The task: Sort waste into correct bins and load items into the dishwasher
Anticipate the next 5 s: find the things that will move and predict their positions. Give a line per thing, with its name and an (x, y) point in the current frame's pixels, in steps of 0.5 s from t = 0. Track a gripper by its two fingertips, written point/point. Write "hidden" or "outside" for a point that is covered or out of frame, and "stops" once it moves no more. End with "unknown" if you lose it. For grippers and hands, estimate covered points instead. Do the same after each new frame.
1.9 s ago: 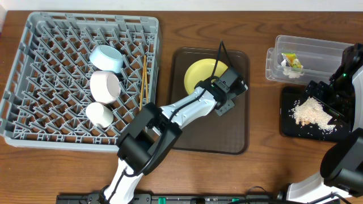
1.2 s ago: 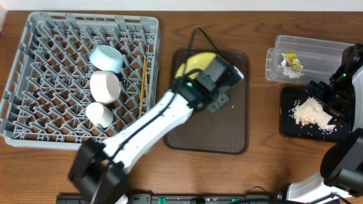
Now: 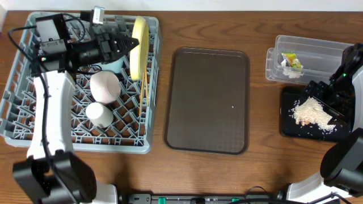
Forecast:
yellow plate: (140, 49) (143, 59) (139, 64) (135, 69) (132, 74) stops
left gripper: (138, 41)/(137, 44) (142, 46)/(140, 49) (130, 47)/(130, 55) (117, 48)/(120, 62) (109, 57)/(115, 76) (109, 94)/(120, 103) (96, 114)/(117, 112) (91, 121)/(116, 121) stops
right gripper: (301, 102)/(329, 124) (301, 102)/(329, 124) (289, 93)/(316, 111) (277, 85)/(304, 98) (267, 80)/(293, 89) (272, 87)/(297, 96) (282, 100)/(307, 107) (283, 114)/(309, 117) (284, 113)/(311, 115) (293, 95)/(324, 95) (281, 108)/(318, 108)

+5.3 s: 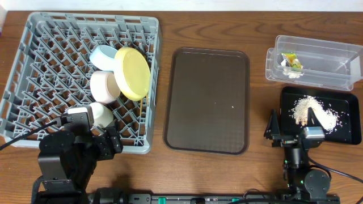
left gripper: (91, 121)/(116, 121) (91, 121)/(116, 121) (91, 121)/(116, 121) (90, 121)/(115, 121) (91, 122)/(121, 124) (98, 119)/(129, 120) (104, 114)/(134, 116) stops
right gripper: (273, 109)/(310, 108) (266, 116)/(300, 114) stops

